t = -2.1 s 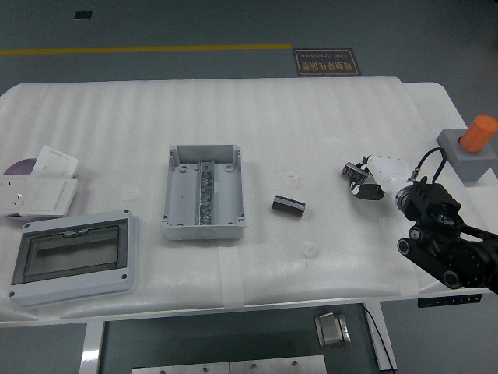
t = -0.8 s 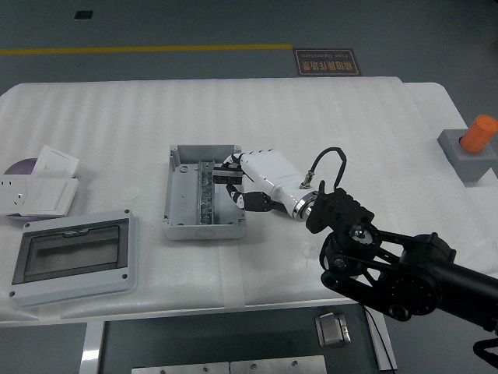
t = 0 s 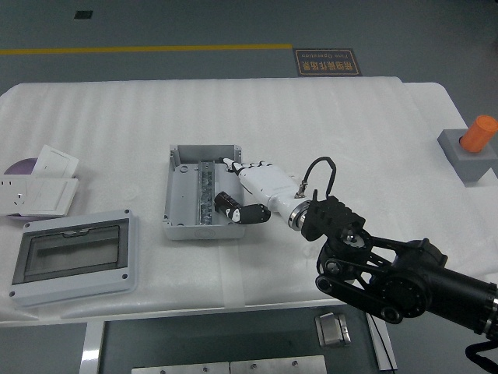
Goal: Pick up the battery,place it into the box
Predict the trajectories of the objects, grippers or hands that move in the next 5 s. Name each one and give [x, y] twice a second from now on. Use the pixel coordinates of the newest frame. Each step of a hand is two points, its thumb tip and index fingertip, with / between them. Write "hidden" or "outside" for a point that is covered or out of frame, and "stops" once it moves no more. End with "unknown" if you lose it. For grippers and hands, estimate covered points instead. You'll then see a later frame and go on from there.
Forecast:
dark cylindrical battery: hidden [289, 206] [289, 206] [288, 209] [286, 207] [288, 196] [279, 192] [282, 201] stops
white and black robot hand: [226, 210]/[217, 160] [277, 205]/[284, 159] [275, 217]/[282, 192] [280, 217]/[290, 200] [278, 214]/[291, 199] [275, 195]/[280, 190] [243, 170]/[238, 170] [237, 151]/[230, 147] [274, 161]/[271, 134] [273, 199]/[277, 146] [274, 212]/[278, 166]

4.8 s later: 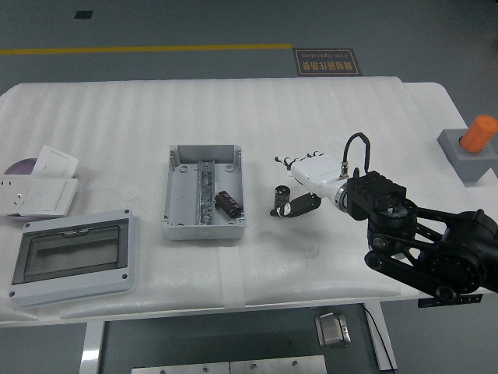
dark cylindrical battery: [282, 201] [282, 200] [279, 197] [274, 192] [274, 192] [274, 192] [274, 192] [274, 192] [277, 188] stops
white and black robot hand: [271, 213]/[275, 159] [279, 211]/[282, 176] [285, 208]/[287, 189] [284, 202]/[286, 190] [275, 194]/[275, 178] [267, 203]/[267, 167] [276, 209]/[259, 156] [277, 207]/[259, 160] [281, 201]/[262, 165] [272, 193]/[267, 175] [279, 196]/[270, 177]

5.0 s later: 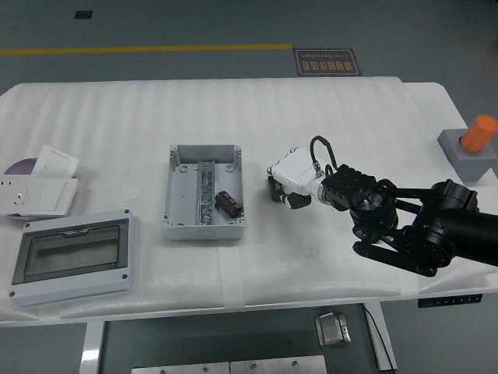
dark cylindrical battery: [276, 187] [276, 185] [275, 185] [274, 185] [274, 185] [276, 188] [273, 175] [226, 160] [197, 190] [184, 195] [184, 195]
white and black robot hand: [279, 196]/[270, 177] [282, 203]/[268, 167] [279, 208]/[269, 157] [274, 207]/[267, 157] [274, 209]/[267, 166] [275, 207]/[270, 173] [273, 192]/[269, 159] [225, 181]/[227, 139] [201, 208]/[200, 155] [226, 193]/[229, 142] [295, 148]/[316, 106]

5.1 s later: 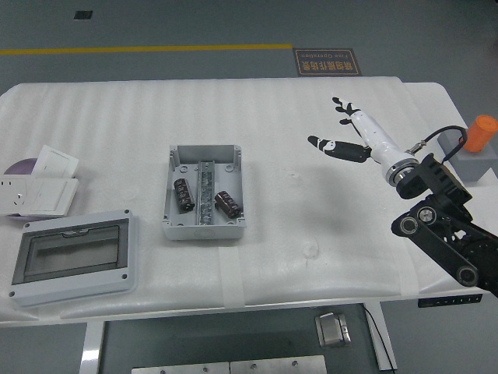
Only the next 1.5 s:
white and black robot hand: [309, 139]/[333, 99] [360, 103]/[380, 83] [370, 89]/[358, 79] [422, 81]/[390, 80]

